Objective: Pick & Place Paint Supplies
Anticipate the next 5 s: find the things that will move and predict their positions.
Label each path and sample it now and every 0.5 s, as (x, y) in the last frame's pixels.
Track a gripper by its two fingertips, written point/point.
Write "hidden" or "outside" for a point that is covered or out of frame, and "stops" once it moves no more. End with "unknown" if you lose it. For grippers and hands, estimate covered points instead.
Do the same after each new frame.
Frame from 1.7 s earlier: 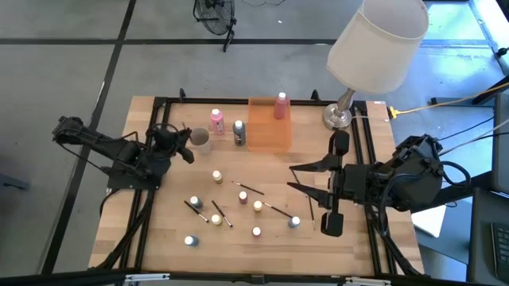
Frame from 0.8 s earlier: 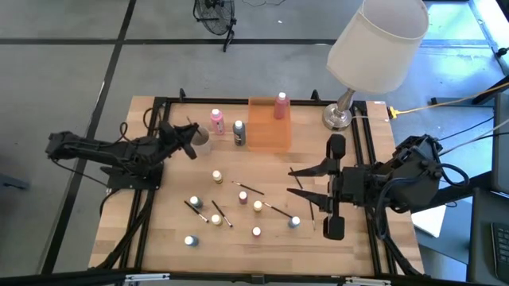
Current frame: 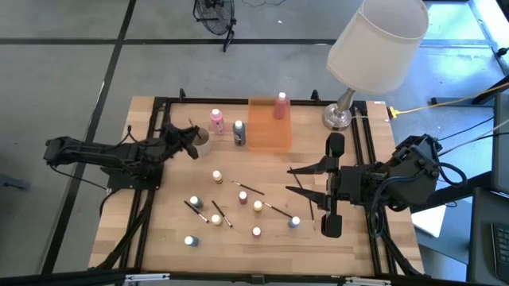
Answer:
thin black paintbrush: (196, 131) (198, 133) (198, 134) (199, 138) (199, 142) stops
robot's left gripper: (199, 127)/(199, 128) (199, 127)/(200, 128) (201, 129)/(202, 130) (200, 128)/(201, 130) (201, 123)/(202, 125) (202, 140)/(201, 143) (203, 147)/(198, 152) (195, 132)/(189, 137) (183, 101)/(183, 111) (180, 81)/(188, 92) (192, 87)/(201, 98)
robot's right gripper: (286, 186)/(287, 172) (286, 186)/(287, 172) (286, 186)/(287, 172) (286, 186)/(287, 172) (286, 187)/(287, 173) (287, 193)/(287, 179) (287, 195)/(287, 181) (288, 210)/(286, 197) (287, 221)/(285, 208) (294, 229)/(291, 216) (296, 226)/(293, 214)

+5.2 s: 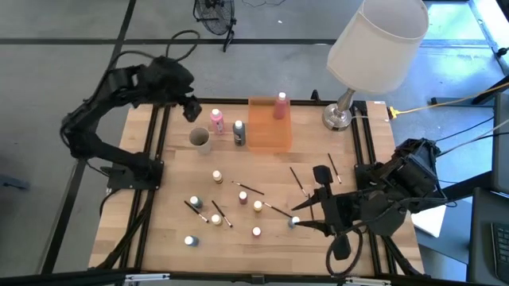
robot's left gripper: (193, 90)/(202, 99) (197, 98)/(208, 102) (208, 108)/(218, 114) (209, 106)/(218, 112) (212, 109)/(221, 115) stops
robot's right gripper: (294, 222)/(292, 210) (286, 209)/(284, 196) (283, 202)/(282, 190) (282, 202)/(281, 190) (283, 203)/(282, 191) (284, 203)/(283, 191) (285, 205)/(284, 193) stops

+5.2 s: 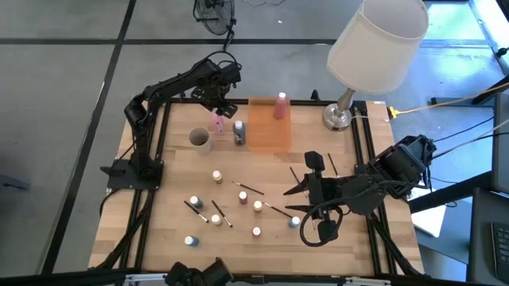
pink paint bottle: (217, 122) (216, 122) (215, 121) (216, 109) (222, 89) (238, 83) (249, 92) (253, 97) (255, 99) (256, 103) (257, 105)
robot's left gripper: (213, 111)/(219, 115) (214, 111)/(218, 114) (212, 112)/(216, 116) (210, 100)/(215, 104) (215, 81)/(220, 85) (229, 73)/(233, 78) (241, 82)/(244, 86) (247, 88)/(250, 93) (248, 87)/(251, 91) (248, 92)/(250, 97) (252, 93)/(254, 98)
robot's right gripper: (286, 207)/(284, 195) (286, 207)/(284, 195) (286, 207)/(284, 195) (285, 207)/(284, 195) (283, 204)/(282, 192) (278, 196)/(277, 184) (273, 188)/(273, 177) (273, 187)/(273, 175) (272, 179)/(272, 168) (269, 168)/(270, 157) (268, 165)/(269, 154)

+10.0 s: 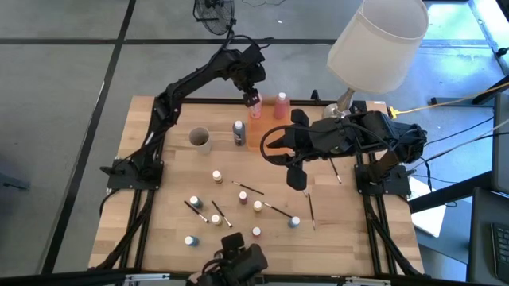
robot's left gripper: (251, 87)/(254, 96) (232, 84)/(237, 93) (221, 96)/(225, 105) (217, 126)/(218, 137) (235, 168)/(229, 183) (216, 228)/(204, 244) (203, 276)/outside (206, 280)/outside (206, 279)/outside stops
robot's right gripper: (266, 157)/(267, 147) (266, 165)/(266, 154) (273, 187)/(270, 177) (311, 214)/(309, 206) (324, 242)/(326, 233) (329, 240)/(336, 236) (317, 236)/(325, 234) (319, 233)/(327, 231) (312, 229)/(320, 228) (310, 231)/(317, 229) (311, 237)/(317, 234)

